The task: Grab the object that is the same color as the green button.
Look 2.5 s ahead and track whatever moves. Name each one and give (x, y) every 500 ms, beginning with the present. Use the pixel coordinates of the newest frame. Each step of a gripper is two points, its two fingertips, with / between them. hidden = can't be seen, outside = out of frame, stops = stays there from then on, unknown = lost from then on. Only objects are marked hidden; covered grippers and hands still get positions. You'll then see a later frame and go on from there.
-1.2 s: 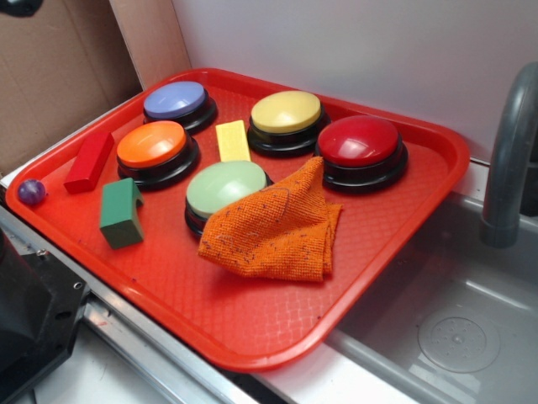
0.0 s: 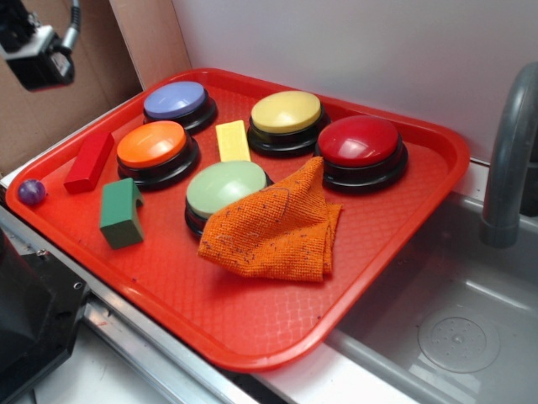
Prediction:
robot's right gripper: outside/(56, 86) (20, 154)/(90, 142) (49, 186)/(115, 171) (77, 197)/(139, 179) (93, 210)/(152, 193) (94, 198)/(140, 186)

